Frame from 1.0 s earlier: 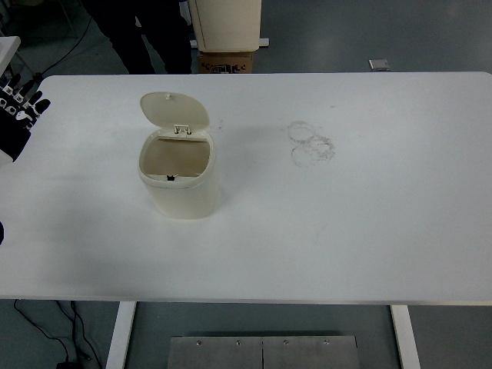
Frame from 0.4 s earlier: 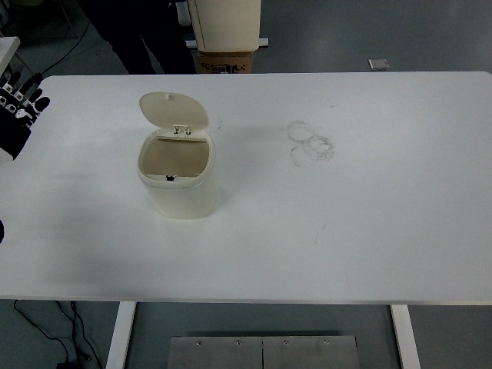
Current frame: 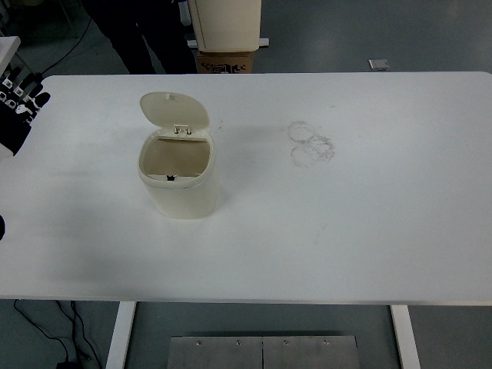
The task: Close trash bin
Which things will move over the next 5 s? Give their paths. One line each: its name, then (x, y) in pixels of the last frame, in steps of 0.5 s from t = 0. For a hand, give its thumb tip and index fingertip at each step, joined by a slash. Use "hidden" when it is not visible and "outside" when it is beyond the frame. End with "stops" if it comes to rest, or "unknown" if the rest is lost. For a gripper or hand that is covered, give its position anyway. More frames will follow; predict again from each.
cream trash bin lid: (175, 111) (175, 111) (175, 111) (174, 111) (173, 111) (173, 111) (174, 119) (174, 137) (176, 150) (177, 154) (177, 155)
black and white robot hand: (49, 95)/(42, 85) (48, 84)/(40, 74) (58, 47)/(48, 31) (109, 45)/(106, 32) (140, 59)/(138, 42) (166, 87)/(172, 65) (166, 132)/(172, 101) (162, 172)/(171, 140) (161, 196)/(170, 162) (157, 204)/(165, 171) (154, 190)/(162, 157)

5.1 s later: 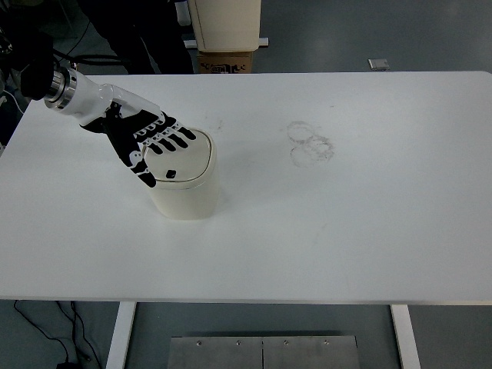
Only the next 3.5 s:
black and white robot hand: (154, 186)/(161, 153) (144, 113)/(144, 88) (118, 73)/(119, 55) (76, 65)/(74, 47) (44, 93)/(40, 77) (24, 108)/(16, 94) stops

